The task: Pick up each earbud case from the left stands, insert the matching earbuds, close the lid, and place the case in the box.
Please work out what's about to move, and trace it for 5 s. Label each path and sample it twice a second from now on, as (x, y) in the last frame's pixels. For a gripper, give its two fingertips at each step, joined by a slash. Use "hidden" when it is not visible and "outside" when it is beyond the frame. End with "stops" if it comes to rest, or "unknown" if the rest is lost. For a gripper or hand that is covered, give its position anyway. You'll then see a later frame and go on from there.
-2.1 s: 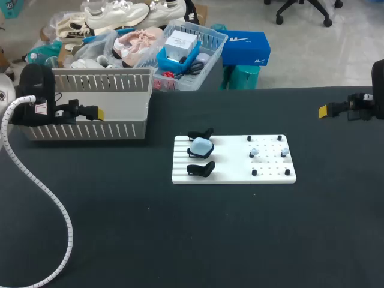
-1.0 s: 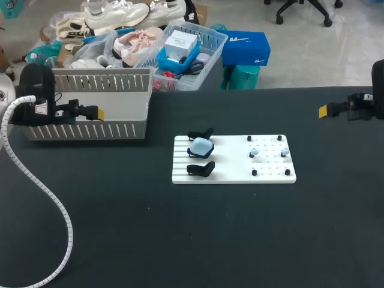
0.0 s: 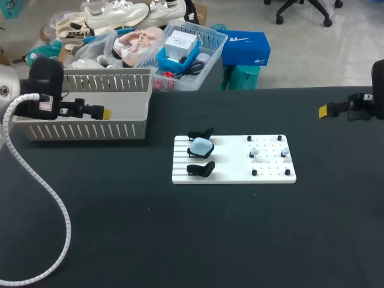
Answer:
robot's left gripper: (83, 114)/(109, 116) (96, 101)/(115, 113) (119, 97)/(131, 120) (142, 106)/(147, 133) (155, 108)/(157, 134) (163, 111)/(164, 136) (164, 111)/(165, 135) (164, 111)/(165, 135) (164, 111)/(165, 135) (164, 111)/(165, 135) (169, 115)/(166, 142)

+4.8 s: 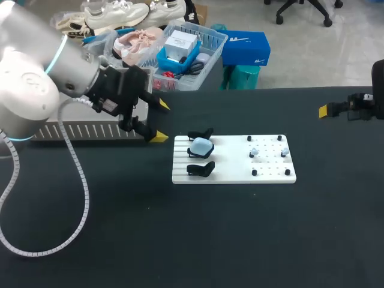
robot's left gripper: (167, 113)/(165, 139) (176, 119)/(174, 145) (184, 125)/(181, 149) (184, 134)/(182, 150) (185, 137)/(184, 152) (189, 138)/(188, 154) (193, 139)/(192, 152) (195, 141)/(194, 152) (197, 142)/(196, 153) (198, 144)/(198, 153) (199, 145)/(199, 152)

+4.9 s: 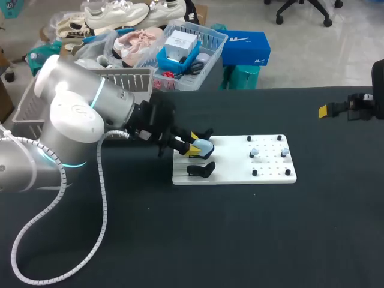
light blue earbud case: (202, 148) (200, 143) (200, 129) (205, 121) (209, 120) (209, 119) (209, 119) (209, 119) (209, 119) (209, 117) (220, 121)
robot's left gripper: (199, 145)/(199, 152) (198, 141)/(197, 149) (195, 127)/(194, 135) (203, 117)/(202, 126) (207, 116)/(206, 125) (207, 116)/(206, 125) (207, 116)/(206, 125) (207, 116)/(206, 125) (207, 116)/(206, 125) (207, 116)/(206, 124) (222, 118)/(221, 126)

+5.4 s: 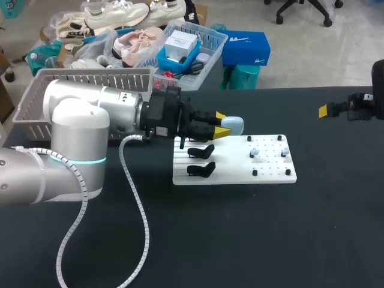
light blue earbud case: (232, 126) (233, 131) stops
robot's left gripper: (230, 123)/(229, 132) (231, 128)/(231, 137) (231, 128)/(231, 137) (231, 129)/(231, 137) stops
robot's right gripper: (322, 114)/(348, 116) (322, 114)/(348, 116) (322, 114)/(348, 116) (308, 119)/(334, 117) (294, 137)/(320, 129) (271, 147)/(297, 135) (252, 150)/(279, 138) (241, 145)/(269, 133) (240, 141)/(269, 130) stops

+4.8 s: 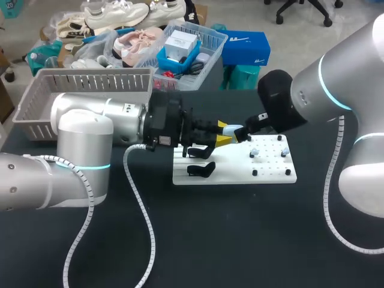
robot's right gripper: (238, 139)/(267, 129) (238, 139)/(267, 128) (238, 134)/(268, 123) (238, 138)/(268, 127) (241, 143)/(271, 133) (238, 142)/(268, 132) (239, 139)/(270, 129) (239, 137)/(269, 127) (238, 129)/(269, 119) (251, 115)/(281, 105) (270, 134)/(301, 119)

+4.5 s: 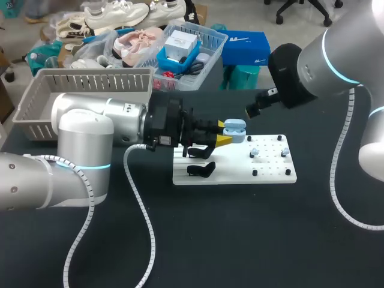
light blue earbud: (285, 152) (285, 152) (285, 152) hidden hidden hidden hidden hidden hidden hidden (275, 127)
robot's right gripper: (251, 115)/(281, 105) (270, 134)/(301, 119) (280, 152)/(311, 135) (279, 157)/(303, 143) (283, 155)/(295, 148) (283, 157)/(294, 150) (283, 157)/(292, 151) (286, 156)/(291, 152) (285, 154)/(289, 152) (286, 142)/(290, 140) (279, 133)/(284, 130)

